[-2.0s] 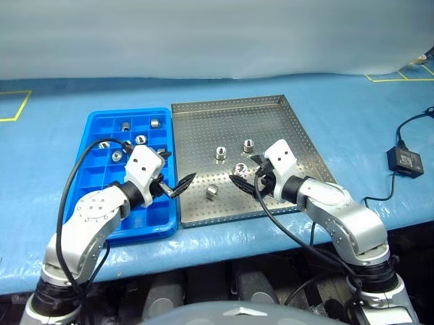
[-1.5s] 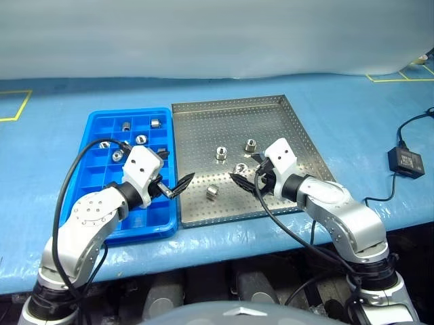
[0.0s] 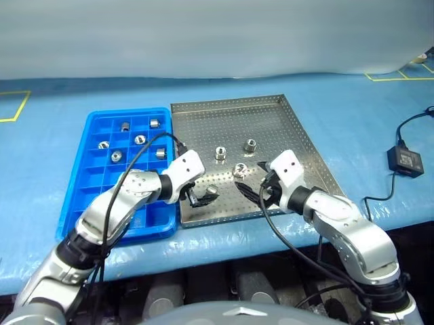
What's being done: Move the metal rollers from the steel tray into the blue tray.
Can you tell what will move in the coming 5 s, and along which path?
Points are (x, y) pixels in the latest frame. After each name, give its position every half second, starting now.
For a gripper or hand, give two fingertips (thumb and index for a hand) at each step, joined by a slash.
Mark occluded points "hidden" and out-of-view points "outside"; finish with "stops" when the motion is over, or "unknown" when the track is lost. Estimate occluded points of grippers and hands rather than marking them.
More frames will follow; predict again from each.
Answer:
metal roller: (211, 191) (206, 190) (188, 181) (145, 161) (107, 165) hidden (94, 181) (82, 190) (82, 190) hidden (113, 171)
metal roller: (220, 153) (214, 153) (214, 153) (220, 153) (231, 154) (233, 154) (221, 153) (210, 152) (210, 153) (175, 156) (111, 195)
metal roller: (239, 170) (233, 169) (231, 169) hidden hidden hidden (241, 170) (231, 169) (231, 169) (236, 169) hidden
metal roller: (250, 146) (243, 144) (243, 144) (250, 145) (262, 148) (264, 149) (251, 146) (239, 144) (239, 144) (246, 144) (264, 149)
metal roller: hidden (271, 158) (271, 158) (277, 161) (289, 165) (292, 167) hidden (267, 157) (267, 156) (273, 159) (291, 166)
perforated steel tray: (245, 155) (238, 154) (239, 154) (245, 155) (256, 157) (259, 158) (246, 155) (235, 154) (235, 154) (240, 154) (258, 158)
left gripper: (219, 195)/(202, 173) (215, 198)/(203, 183) (198, 187)/(185, 175) (158, 164)/(143, 155) (119, 165)/(102, 160) (144, 138)/(121, 134) (229, 149)/(213, 134) (218, 157)/(207, 146) (216, 158)/(207, 147) (185, 160)/(170, 151) (122, 196)/(103, 190)
right gripper: (235, 181)/(257, 162) (238, 182)/(262, 164) (226, 182)/(248, 162) (202, 187)/(221, 164) (197, 186)/(214, 163) (200, 185)/(218, 163) (227, 184)/(250, 165) (232, 185)/(255, 167) (227, 182)/(251, 163) (205, 191)/(223, 168) (192, 197)/(207, 172)
human hand: outside outside (425, 262)/(417, 266) (418, 266)/(411, 271) (430, 300)/(427, 307) outside outside (415, 265)/(407, 269) outside outside outside

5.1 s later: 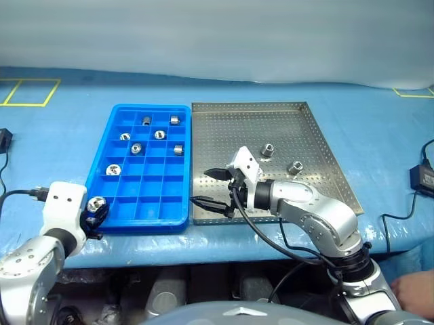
metal roller: (113, 171) (115, 168) (100, 175) (86, 184) (78, 190) (73, 192) hidden hidden hidden (76, 192) (52, 213)
metal roller: (96, 204) hidden (89, 221) (80, 230) (72, 237) (68, 240) hidden hidden hidden (71, 243) (52, 267)
metal roller: hidden hidden (243, 171) (230, 166) (217, 159) (191, 154) (166, 167) (141, 181) (121, 192) (96, 207) (75, 225)
metal roller: (268, 150) (269, 150) (256, 147) (244, 144) (236, 143) (233, 142) (244, 145) (256, 147) (258, 147) (235, 143) (219, 143)
metal roller: hidden hidden hidden hidden hidden hidden hidden hidden hidden (258, 179) (238, 172)
metal roller: (295, 168) (296, 169) (284, 163) hidden hidden (260, 155) (271, 159) (283, 163) (286, 164) (262, 155) (239, 148)
perforated steel tray: (262, 158) (263, 159) (251, 156) (239, 155) (232, 154) (229, 153) (240, 155) (251, 156) (253, 156) (230, 153) (208, 150)
left gripper: (108, 205)/(89, 199) (128, 181)/(97, 177) (214, 166)/(195, 149) (229, 163)/(214, 147) (223, 160)/(208, 146) (203, 158)/(186, 147) (186, 159)/(166, 148) (169, 161)/(145, 150) (187, 151)/(163, 138) (239, 145)/(222, 131) (228, 150)/(218, 137)
right gripper: (190, 198)/(204, 173) (192, 196)/(207, 171) (224, 190)/(245, 168) (229, 188)/(252, 168) (227, 185)/(250, 167) (220, 183)/(242, 165) (216, 184)/(237, 165) (212, 186)/(232, 166) (222, 189)/(243, 169) (242, 191)/(268, 175) (246, 193)/(274, 178)
human hand: outside outside outside outside outside outside outside outside (406, 303)/(396, 288) outside (333, 197)/(319, 198)

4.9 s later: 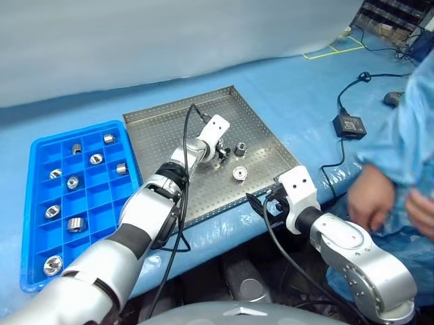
metal roller: (53, 212) (50, 215) (56, 209) (66, 200) hidden hidden (105, 175) (87, 186) (68, 200) stops
metal roller: (53, 265) (51, 269) (57, 263) (80, 238) (102, 216) hidden (96, 221) (81, 235) (66, 251) stops
metal roller: (76, 224) (74, 227) (74, 227) hidden hidden hidden hidden (106, 201) (89, 213) stops
metal roller: (219, 143) (216, 141) (203, 141) (168, 151) (139, 163) (147, 162) hidden (132, 181) (116, 190) stops
metal roller: (240, 173) (236, 170) (242, 173) (250, 176) hidden hidden hidden (267, 188) (260, 175) hidden hidden
metal roller: (241, 149) (236, 146) (243, 147) (270, 154) (295, 165) (296, 169) hidden (271, 161) (256, 157) stops
perforated steel tray: (210, 150) (205, 150) (212, 150) (238, 152) (263, 157) (261, 160) (256, 160) (239, 158) (222, 156) stops
left gripper: (229, 150)/(218, 137) (221, 147)/(213, 136) (210, 147)/(198, 137) (177, 156)/(161, 147) (148, 167)/(132, 159) (179, 161)/(162, 152) (239, 152)/(221, 136) (258, 182)/(245, 163) (264, 196)/(253, 175) (261, 188)/(249, 168) (257, 180)/(245, 161)
right gripper: (246, 193)/(274, 179) (242, 191)/(271, 176) (231, 187)/(257, 171) (214, 184)/(236, 165) (206, 184)/(226, 164) (215, 186)/(236, 166) (236, 187)/(258, 167) (258, 193)/(284, 179) (260, 199)/(285, 184) (257, 196)/(283, 182) (255, 193)/(281, 179)
human hand: (375, 227)/(363, 232) (255, 129)/(241, 128) (282, 131)/(269, 130) (323, 160)/(310, 147) (344, 185)/(341, 166) (344, 188)/(339, 169) (346, 184)/(335, 167) (301, 157)/(292, 158) (275, 175)/(262, 167) (283, 161)/(269, 156) (290, 147)/(276, 146)

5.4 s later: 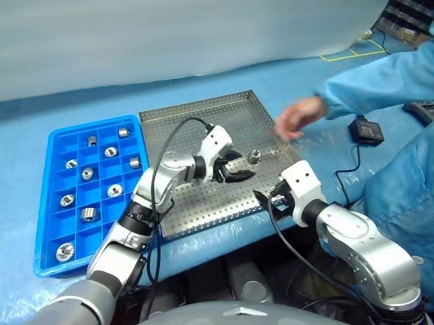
metal roller: (67, 200) (73, 195) (78, 192) (83, 189) (100, 178) (118, 169) hidden (98, 179) (73, 196) (71, 198) (80, 191)
metal roller: (65, 252) (70, 246) (74, 242) (75, 241) hidden hidden hidden (89, 227) (70, 246) (68, 249) (75, 241)
metal roller: (89, 214) (94, 210) (99, 207) (99, 206) hidden hidden hidden hidden (94, 210) (92, 212) (100, 206)
metal roller: (115, 191) (120, 188) (125, 185) (125, 185) hidden (159, 171) (158, 171) hidden (121, 188) (118, 189) (126, 185)
metal roller: hidden (201, 172) (204, 172) (198, 169) (173, 170) (144, 190) (151, 209) hidden hidden hidden hidden
metal roller: (254, 156) (260, 158) (264, 159) (268, 160) (284, 166) (300, 173) (299, 173) hidden (262, 157) (246, 152) (242, 148)
perforated steel tray: (220, 156) (226, 157) (232, 157) (236, 157) (251, 160) (266, 164) (265, 164) (249, 159) (228, 156) (225, 156) (233, 157)
left gripper: (255, 173)/(241, 155) (225, 174)/(209, 160) (214, 179)/(200, 167) (208, 173)/(193, 163) (184, 173)/(166, 164) (156, 192)/(137, 183) (177, 181)/(151, 167) (231, 171)/(212, 151) (248, 178)/(229, 156) (242, 177)/(221, 157) (236, 177)/(214, 159)
right gripper: (253, 190)/(279, 177) (245, 189)/(271, 176) (241, 190)/(267, 175) (232, 189)/(255, 170) (203, 193)/(221, 168) (198, 197)/(214, 171) (201, 194)/(218, 169) (239, 171)/(260, 161) (256, 169)/(262, 146) (249, 161)/(259, 140) (243, 149)/(255, 129)
human hand: (296, 136)/(281, 138) (361, 165)/(366, 160) (373, 178)/(387, 168) (378, 182)/(393, 173) (398, 198)/(413, 190) (416, 217)/(432, 210) (416, 216)/(432, 209) (396, 196)/(411, 188) (368, 173)/(380, 165) (366, 172)/(378, 163) (376, 179)/(390, 170)

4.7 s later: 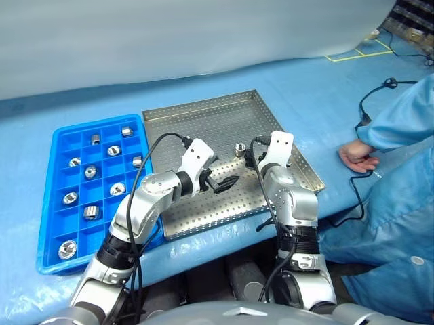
metal roller: (70, 198) (87, 186) (94, 182) (98, 180) (109, 173) (123, 165) (122, 167) (118, 168) (113, 171) (104, 175) (106, 174)
metal roller: (67, 250) (80, 236) (86, 230) (87, 229) hidden (112, 206) hidden hidden hidden hidden hidden
metal roller: (92, 213) (105, 202) (111, 198) (113, 196) hidden (137, 182) (136, 181) hidden hidden (120, 190) (122, 189)
metal roller: (117, 190) (132, 182) (138, 179) (142, 178) (152, 173) (165, 164) (172, 142) (225, 157) (242, 179) (252, 172) (252, 171)
metal roller: hidden hidden hidden hidden (144, 213) (154, 206) (154, 206) (150, 208) (147, 210) hidden hidden
metal roller: (240, 150) (243, 147) (243, 149) (241, 145) (198, 138) (179, 169) (178, 186) (176, 188) (173, 189) (166, 191) (169, 190)
perforated steel tray: (224, 156) (239, 158) (246, 158) (249, 159) (259, 161) (270, 165) (270, 165) (268, 165) (263, 163) (255, 161) (257, 161)
left gripper: (239, 177)/(218, 158) (233, 177)/(211, 160) (228, 177)/(205, 160) (215, 174)/(191, 160) (174, 170)/(146, 160) (143, 179)/(113, 172) (147, 175)/(118, 167) (173, 175)/(146, 164) (198, 175)/(173, 161) (205, 177)/(182, 161) (199, 180)/(174, 166)
right gripper: (245, 157)/(257, 137) (242, 144)/(254, 123) (237, 149)/(248, 142) (230, 147)/(242, 138) (178, 139)/(196, 126) (161, 171)/(178, 152) (164, 180)/(186, 160) (196, 177)/(216, 161) (226, 178)/(241, 165) (246, 179)/(251, 162) (244, 176)/(252, 163)
human hand: (365, 171)/(378, 162) (383, 184)/(398, 176) (392, 191)/(408, 182) (397, 195)/(412, 187) (366, 187)/(377, 180) (195, 119)/(186, 117) (174, 138)/(167, 133) (307, 168)/(304, 171) (394, 199)/(396, 209) (380, 191)/(376, 199) (383, 192)/(378, 200)

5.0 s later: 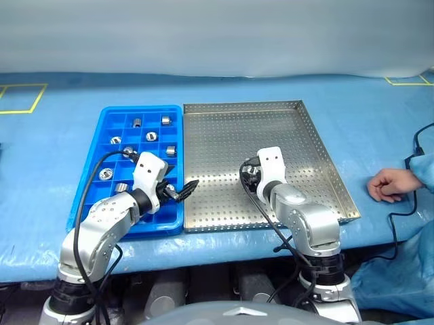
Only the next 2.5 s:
metal roller: (106, 174) (116, 169) (128, 163) (135, 160) (131, 162) (108, 172)
metal roller: (122, 189) (131, 184) (142, 179) (148, 176) (144, 177) (124, 186)
metal roller: (252, 171) (217, 165) (175, 158) (170, 158) (176, 162) hidden
metal roller: hidden hidden (158, 204) (162, 201) (159, 202) (142, 211)
metal roller: (169, 190) (176, 188) (185, 186) (190, 184) (187, 185) (170, 189)
perforated steel tray: (257, 161) (267, 165) (279, 169) (285, 171) (282, 170) (260, 162)
left gripper: (199, 180)/(174, 166) (179, 187)/(152, 176) (158, 196)/(128, 188) (162, 193)/(132, 186) (183, 177)/(155, 168) (193, 173)/(167, 159)
right gripper: (244, 176)/(252, 163) (211, 170)/(219, 158) (170, 162)/(179, 151) (167, 161)/(179, 148) (198, 159)/(219, 146) (233, 175)/(252, 161)
human hand: (383, 192)/(378, 200) (392, 203)/(388, 211) (403, 215)/(399, 223) outside outside outside

